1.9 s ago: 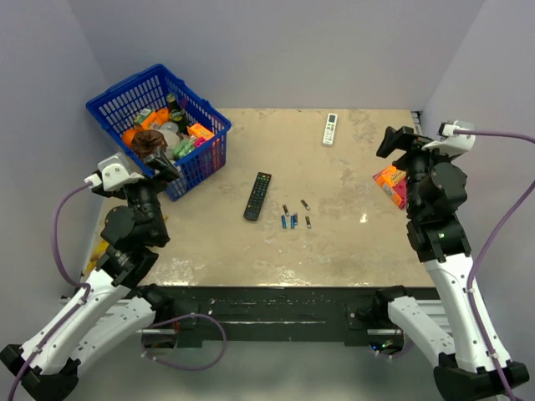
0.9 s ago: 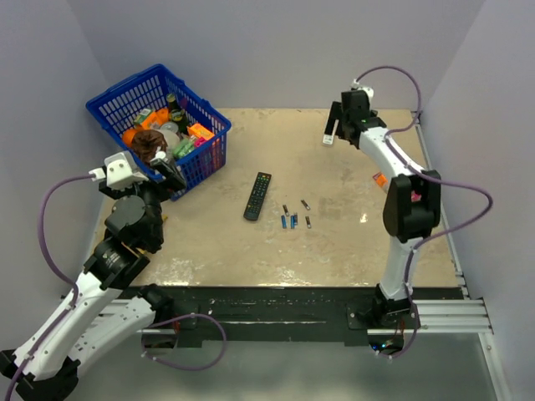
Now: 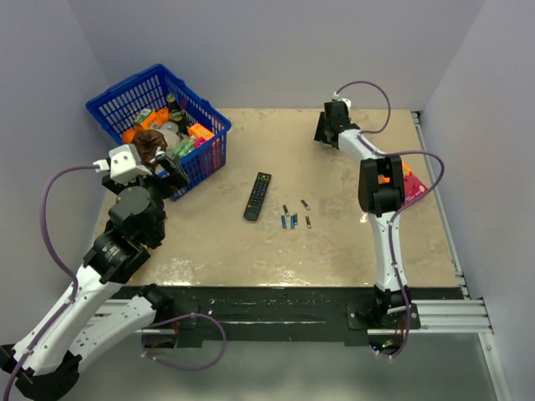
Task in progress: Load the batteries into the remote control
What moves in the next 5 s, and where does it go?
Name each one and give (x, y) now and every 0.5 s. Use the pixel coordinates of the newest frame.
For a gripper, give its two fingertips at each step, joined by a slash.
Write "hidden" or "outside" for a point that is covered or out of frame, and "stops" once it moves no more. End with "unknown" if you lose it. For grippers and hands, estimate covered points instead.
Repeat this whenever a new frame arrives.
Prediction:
white remote control: hidden (334, 146) (321, 138) (291, 135) (271, 144) (257, 157) (255, 158) (253, 159) (248, 153) (240, 156) (237, 157)
robot's left gripper: (142, 169)/(176, 156) (152, 168)/(186, 157) (214, 156)/(244, 160) (232, 137)/(254, 140) (253, 136)/(262, 142) (254, 137)/(260, 140) (253, 141)/(253, 144) (254, 144)/(253, 145) (244, 139)/(248, 138) (231, 146)/(236, 141) (228, 146)/(234, 141)
robot's right gripper: (320, 137)/(335, 140) (327, 147)/(336, 149) (319, 147)/(328, 150) (294, 150)/(297, 149) (276, 163)/(277, 160) (265, 175)/(264, 172) (265, 175)/(264, 172) (264, 177)/(263, 174) (262, 172)/(270, 161) (250, 178)/(267, 158) (242, 185)/(257, 170)

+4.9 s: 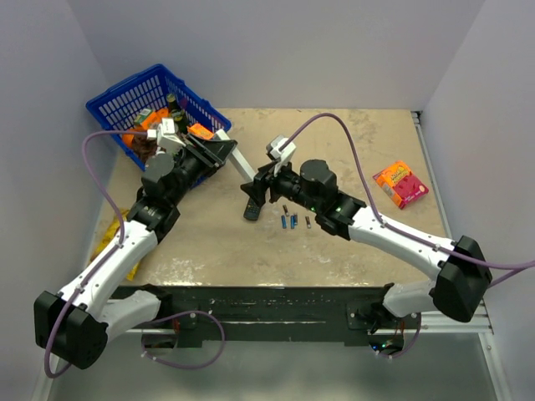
white remote control: (237, 157) (237, 157) (237, 154) (234, 152) (227, 154) (222, 158) (219, 162) (218, 182) (215, 211) (211, 213) (211, 205)
white battery cover: hidden hidden hidden (243, 165) (239, 168) (235, 172) (233, 175) (231, 194) (228, 220) (224, 222) (224, 214)
robot's left gripper: (229, 146)/(234, 141) (229, 147)/(234, 142) (227, 148)/(238, 141) (213, 139)/(217, 143) (221, 142)/(221, 151) (229, 147)/(227, 154) (226, 152)/(226, 154) (217, 161)/(218, 162) (215, 210)/(217, 208) (209, 208)/(211, 205) (208, 198)/(211, 196)
robot's right gripper: (241, 186)/(257, 170) (242, 180)/(252, 171) (243, 180)/(247, 176) (249, 171)/(252, 168) (237, 183)/(238, 180) (235, 182)/(236, 179) (235, 185)/(235, 182) (233, 191)/(241, 179) (228, 194)/(246, 191) (225, 206)/(247, 208) (221, 208)/(243, 211)

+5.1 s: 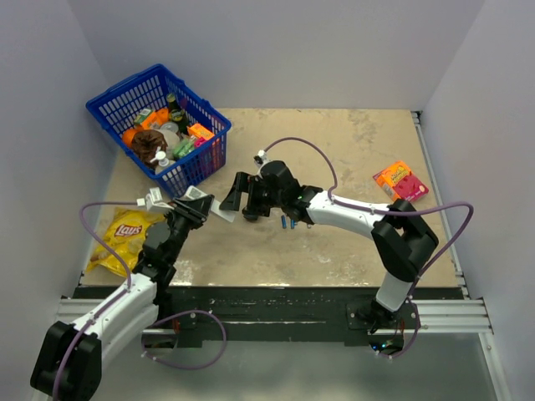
white remote control: (211, 204) (210, 203) (208, 201) (208, 200) (207, 198) (207, 190) (210, 177) (220, 178) (231, 186) stops
white battery cover: (224, 213) (223, 213) (222, 211) (221, 208) (221, 206) (221, 199) (225, 186) (232, 190) (239, 200) stops
robot's left gripper: (208, 197)/(211, 195) (208, 196)/(212, 194) (205, 195)/(209, 193) (203, 192)/(206, 190) (206, 191)/(209, 189) (202, 186)/(206, 184) (207, 172)/(211, 170) (218, 178)/(222, 177) (232, 176)/(236, 175) (236, 178)/(240, 177) (236, 179)/(240, 178)
robot's right gripper: (220, 207)/(242, 211) (218, 207)/(239, 211) (218, 207)/(235, 210) (219, 207)/(233, 210) (215, 201)/(230, 205) (222, 200)/(228, 201) (225, 202)/(243, 191) (233, 208)/(246, 180) (246, 222)/(247, 188) (239, 220)/(236, 186) (241, 221)/(236, 191)

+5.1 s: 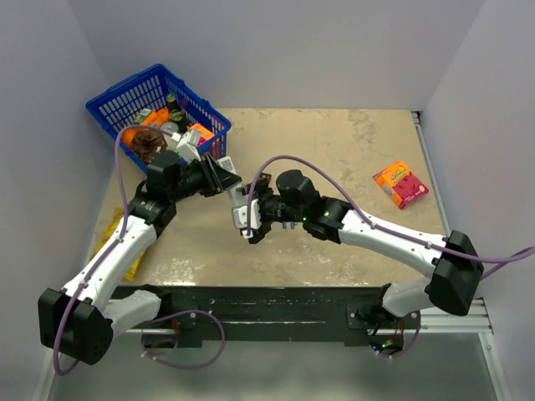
robot's right gripper: (242, 221)/(236, 191) (239, 224)/(233, 195) (240, 220)/(236, 191) (238, 218)/(233, 191) (238, 219)/(233, 195) (242, 227)/(236, 203) (235, 221)/(232, 192) (233, 219)/(229, 192) (234, 217)/(229, 191) (235, 219)/(231, 195) (238, 225)/(233, 202)

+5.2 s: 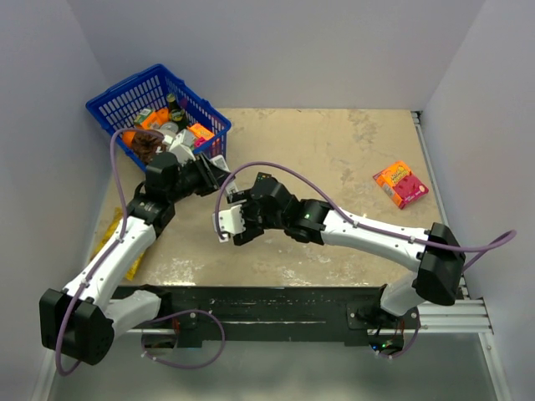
white remote control: (229, 182) (230, 185) (230, 187) (228, 188) (219, 193) (211, 187) (208, 188) (205, 188) (200, 189) (196, 189) (195, 190)
white battery cover: hidden hidden hidden (273, 252) (286, 270) (286, 270) (286, 270) (286, 269) (296, 256) (330, 229) (341, 220)
robot's left gripper: (231, 177)/(235, 175) (228, 180)/(232, 179) (232, 182)/(234, 181) (230, 185)/(233, 184) (216, 183)/(221, 182) (211, 180)/(216, 179) (208, 180)/(213, 180) (205, 180)/(211, 179) (201, 181)/(207, 181) (196, 181)/(202, 180) (194, 182)/(200, 181)
robot's right gripper: (238, 226)/(233, 201) (236, 226)/(233, 200) (237, 222)/(238, 192) (240, 211)/(248, 181) (268, 234)/(282, 215) (277, 266)/(289, 251) (280, 275)/(289, 262) (281, 274)/(287, 265) (292, 255)/(298, 252) (326, 226)/(333, 226) (341, 217)/(359, 222)

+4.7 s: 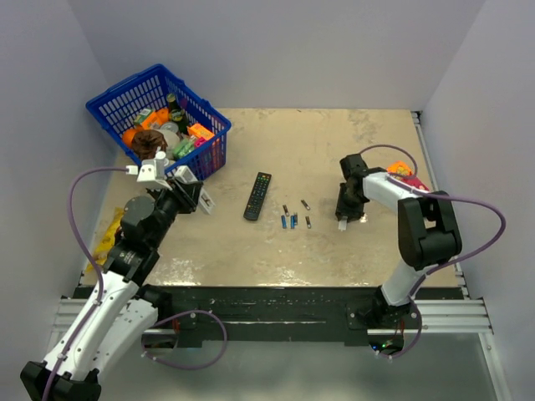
white remote control: (195, 190) (195, 190) (195, 190) (196, 189) (196, 189) (213, 193) (229, 198) (234, 200) (233, 204) stops
white battery cover: (343, 221) (340, 219) (338, 218) (338, 214) (342, 207) stops
robot's left gripper: (195, 182)/(200, 181) (193, 182)/(200, 181) (195, 182)/(201, 182) (194, 181)/(200, 180) (195, 181)/(201, 180) (213, 184)/(218, 184) (232, 190)/(236, 191) (237, 192)/(241, 194) (237, 198)/(241, 200) stops
robot's right gripper: (340, 219)/(347, 221) (340, 221)/(358, 226) (327, 225)/(345, 230) (317, 212)/(334, 217) (312, 201)/(329, 203) (302, 191)/(320, 190) (300, 185)/(325, 182) (295, 203)/(319, 201) (290, 210)/(298, 208) (290, 214)/(295, 213) (294, 212)/(297, 212)

